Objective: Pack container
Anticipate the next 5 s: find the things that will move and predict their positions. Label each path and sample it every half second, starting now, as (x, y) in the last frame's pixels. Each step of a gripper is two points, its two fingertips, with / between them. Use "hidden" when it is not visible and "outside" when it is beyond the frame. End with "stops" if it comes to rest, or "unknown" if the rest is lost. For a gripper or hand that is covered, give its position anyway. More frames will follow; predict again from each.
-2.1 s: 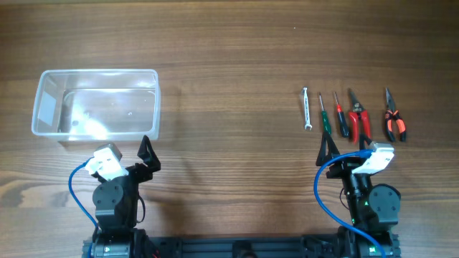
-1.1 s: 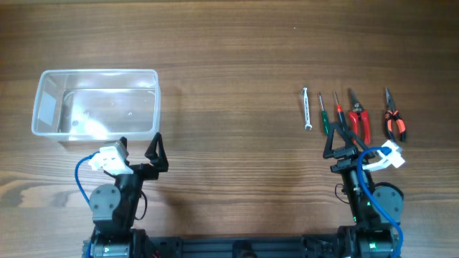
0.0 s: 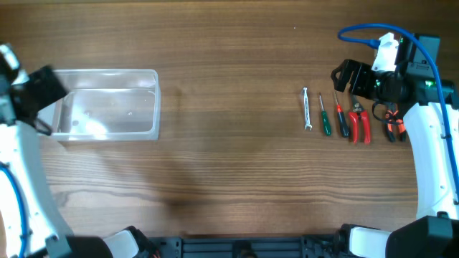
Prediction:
clear plastic container: (97, 105) (97, 105) (98, 103) (108, 99) (191, 94) (235, 99) (229, 102) (214, 103) (211, 107) stops
robot's left gripper: (6, 103)/(49, 84) (7, 110)/(39, 105) (33, 106)/(55, 106) (49, 104)/(49, 104) (136, 68)/(137, 68) (180, 99)/(181, 99) (174, 103)/(174, 103) (154, 115)/(165, 114) (145, 112)/(174, 115) (54, 63)/(104, 55) outside/(21, 79)
robot's right gripper: (333, 74)/(365, 84) (331, 88)/(363, 99) (330, 99)/(362, 110) (329, 101)/(361, 113) (333, 81)/(365, 92) (335, 70)/(367, 80) (336, 67)/(368, 77) (336, 67)/(368, 77) (336, 67)/(368, 77) (340, 74)/(374, 83) (389, 105)/(416, 115)

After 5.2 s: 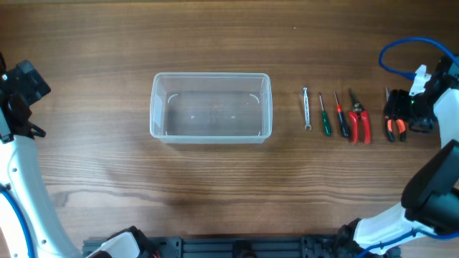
orange and black pliers: (394, 117) (393, 118) (392, 120) (293, 20) (177, 108) (184, 98) (190, 94) (195, 100) (197, 103) stops
robot's right gripper: (385, 110)/(409, 118) (378, 125)/(390, 129) (381, 129)/(383, 129) (281, 42)/(284, 41) (194, 116)/(194, 114) (207, 105)/(207, 103) (204, 104)/(204, 102) (205, 112)/(207, 100) (324, 16)/outside (355, 103)/(376, 108) (354, 111)/(367, 115)

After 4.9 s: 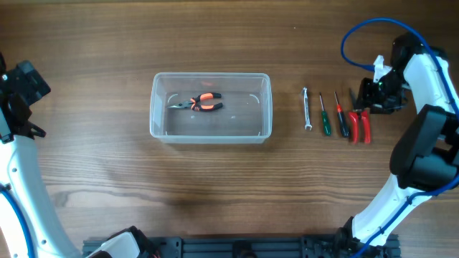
red-handled snips: (359, 118) (359, 118) (358, 118) (358, 118) (351, 86) (339, 33) (214, 91) (232, 100) (236, 97) stops
robot's right gripper: (356, 108)/(368, 111) (346, 123)/(359, 126) (348, 123)/(357, 125) (350, 121)/(358, 123) (353, 124)/(354, 124) (319, 35)/(322, 35) (222, 101)/(222, 98) (241, 104)/(240, 99) (262, 48)/(282, 29) (343, 99)/(361, 102) (335, 122)/(348, 124)

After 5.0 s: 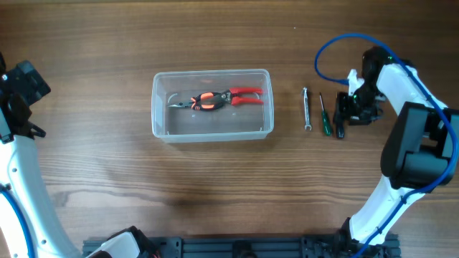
black and red screwdriver: (339, 118) (341, 118) (333, 56) (283, 81) (232, 106) (192, 125) stops
green screwdriver: (325, 116) (325, 116) (325, 116) (325, 116) (325, 116) (325, 116) (325, 116) (325, 116) (326, 116) (322, 82) (313, 30)
robot's right gripper: (335, 122)/(348, 124) (339, 126)/(344, 126) (324, 61)/(329, 61) (199, 117)/(199, 111) (198, 126)/(197, 121) (198, 113)/(199, 102) (313, 28)/(341, 25) (324, 112)/(339, 114) (323, 121)/(334, 122) (330, 117)/(333, 117) (222, 77)/(224, 74)

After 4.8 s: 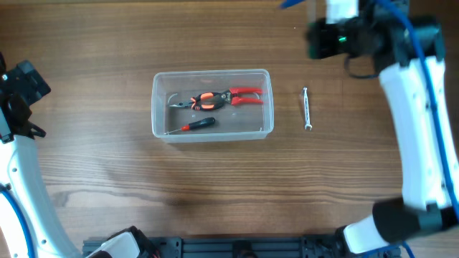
green screwdriver: (313, 30) hidden hidden hidden (239, 108) stops
small silver wrench: (306, 109) (306, 109) hidden hidden (306, 109) (306, 109) (306, 109) (306, 109) (308, 108) (282, 47) (229, 116)
robot's right gripper: (303, 36)/(306, 35) (224, 111)/(224, 108) (241, 109)/(241, 107) (245, 94)/(254, 79) (330, 50)/(359, 49) (299, 102)/(318, 103) (300, 95)/(315, 95) (298, 98)/(309, 99) (305, 101)/(306, 101) outside (223, 121)/(223, 120)

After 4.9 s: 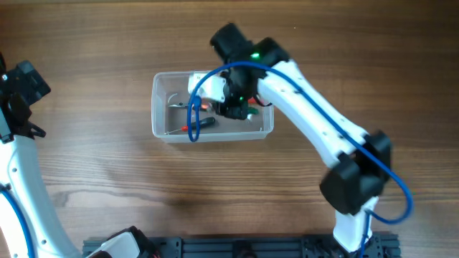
small silver wrench: (228, 113) (234, 127) stops
robot's left gripper: outside/(21, 79) outside/(21, 79) outside/(21, 79) outside/(21, 79) outside/(21, 79) outside/(21, 79) outside/(21, 79) outside/(21, 79) outside/(21, 79) (5, 89)/(61, 71) (57, 164)/(104, 150)
robot's right gripper: (219, 114)/(219, 113) (221, 129)/(221, 125) (237, 59)/(259, 22) (261, 55)/(301, 19) (363, 69)/(434, 48) (347, 118)/(394, 113) (328, 140)/(364, 140) stops

